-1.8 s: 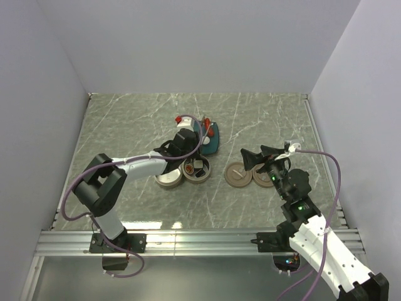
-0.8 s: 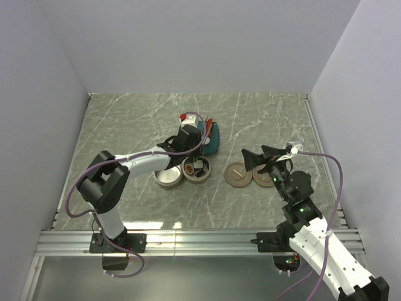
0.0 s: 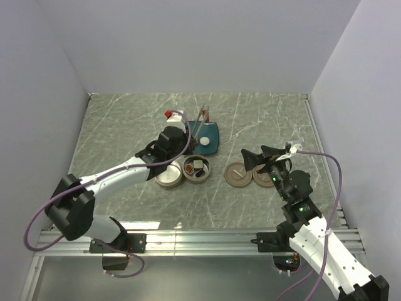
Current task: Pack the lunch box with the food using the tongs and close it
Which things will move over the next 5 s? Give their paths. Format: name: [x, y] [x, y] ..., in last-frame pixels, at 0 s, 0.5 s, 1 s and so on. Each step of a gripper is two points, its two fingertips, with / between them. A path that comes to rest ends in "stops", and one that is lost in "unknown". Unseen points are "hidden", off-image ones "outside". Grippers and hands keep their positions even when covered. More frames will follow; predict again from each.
metal tongs: [197, 126] [186, 133] [175, 147] [169, 161] [167, 167] [165, 170] [164, 173] [164, 173] [166, 171] [169, 156] [176, 150]
red sausage: [206, 116] [194, 122] [184, 134] [178, 148] [174, 154] [172, 157] [171, 161] [171, 168] [169, 173] [169, 173] hidden
robot's left gripper: [191, 141]/[196, 141] [178, 146]/[183, 146] [166, 166]/[171, 166] [161, 179]/[166, 179] [160, 189]/[165, 189] [160, 193]/[166, 193] [157, 196]/[162, 195] [155, 196]/[165, 196] [156, 195]/[165, 195] [164, 180]/[172, 179] [173, 167]/[182, 167]

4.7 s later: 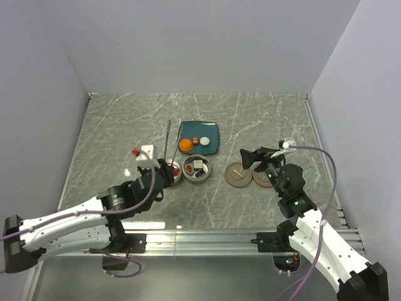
metal tongs: [170, 146] [182, 154] [180, 157] [179, 157] [185, 156] [190, 161] [188, 173] [189, 174] [190, 178] [191, 181] [191, 181]
orange fruit: [186, 145] [186, 145] [186, 145] [186, 144] [193, 143] [199, 148] [197, 162] stops
robot's left gripper: [164, 167]/[173, 167] [173, 165]/[183, 166] [171, 166]/[180, 166] [172, 168]/[178, 169] [170, 161]/[176, 161] [180, 181]/[186, 183] [175, 189]/[180, 190] [177, 190]/[183, 191] [174, 187]/[186, 190] [170, 185]/[191, 189] [173, 202]/[193, 207]

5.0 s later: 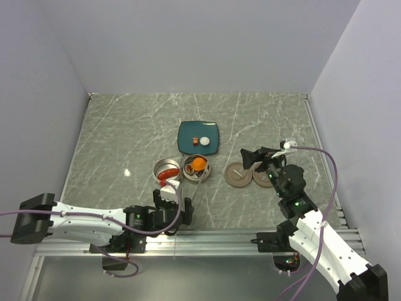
metal tongs: [191, 181] [191, 181] [191, 181] [190, 177] [187, 168] [181, 156] [185, 154] stops
robot's left gripper: [173, 202]/[193, 208] [175, 202]/[195, 207] [181, 203]/[193, 206] [183, 197]/[190, 199] [179, 191]/[186, 192] [177, 172]/[184, 172] [179, 169]/[186, 170] stops
robot's right gripper: [242, 148]/[261, 147] [242, 148]/[261, 147] [243, 148]/[262, 146] [243, 148]/[262, 146] [242, 149]/[261, 147] [238, 132]/[257, 131] [240, 123]/[258, 123] [242, 123]/[260, 122] stops

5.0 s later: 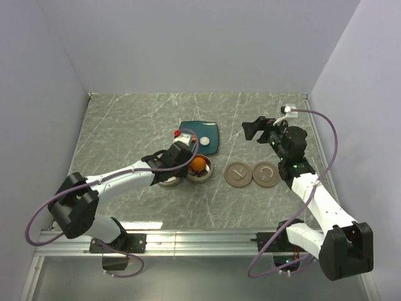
metal tongs: [188, 152] [186, 151] [176, 147] [166, 160] [167, 171] [166, 173] [169, 168] [188, 150] [195, 150] [200, 150] [196, 151]
small brown meat cube: [194, 139] [193, 135] [182, 129] [170, 145] [171, 159] [168, 162] hidden hidden hidden hidden hidden
robot's left gripper: [179, 168]/[186, 170] [180, 168]/[185, 169] [169, 166]/[175, 166] [159, 184]/[164, 184] [160, 195]/[166, 195] [157, 198]/[166, 197] [158, 192]/[168, 192] [177, 163]/[188, 165] [188, 157]/[199, 160] [189, 163]/[199, 165] [191, 164]/[197, 166]

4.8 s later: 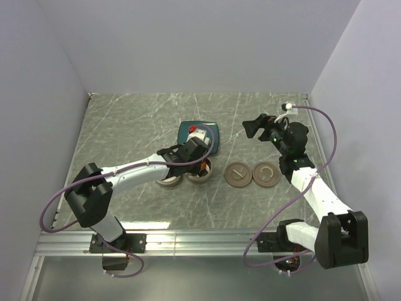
metal tongs: [200, 150] [188, 151] [176, 152] [169, 163] [168, 170] [167, 170] [165, 158] [160, 128] [162, 118] [164, 126] [165, 129]
round white food piece: [205, 141] [193, 140] [182, 138] [173, 151] [170, 162] [169, 165] stops
robot's left gripper: [191, 164]/[198, 166] [186, 162]/[192, 163] [168, 169]/[175, 169] [159, 185]/[166, 185] [157, 194]/[164, 194] [154, 195]/[164, 195] [154, 184]/[164, 184] [153, 150]/[161, 149] [164, 135]/[171, 134] [159, 140]/[167, 138] [158, 140]/[170, 137]

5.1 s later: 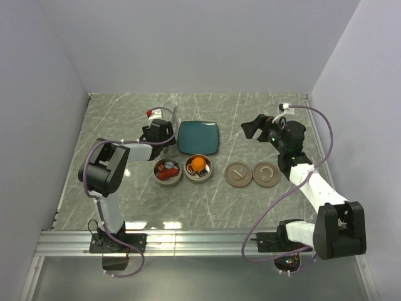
round brown lid: [238, 174] [238, 174] [238, 174] [238, 174] [238, 174] [239, 175] [241, 178] [239, 171] [217, 159] [198, 160] [198, 164]
robot's left gripper: [157, 140]/[172, 137] [153, 133]/[171, 129] [144, 127]/[165, 122] [137, 129]/[158, 125] stops
robot's right gripper: [243, 124]/[259, 124] [242, 124]/[258, 124] [231, 136]/[248, 134] [223, 158]/[241, 156] [225, 170]/[244, 168] [229, 174]/[242, 173] [235, 174]/[238, 174] [237, 169]/[238, 169] [222, 152]/[223, 151] [197, 158]/[198, 157] [198, 160]/[199, 159]

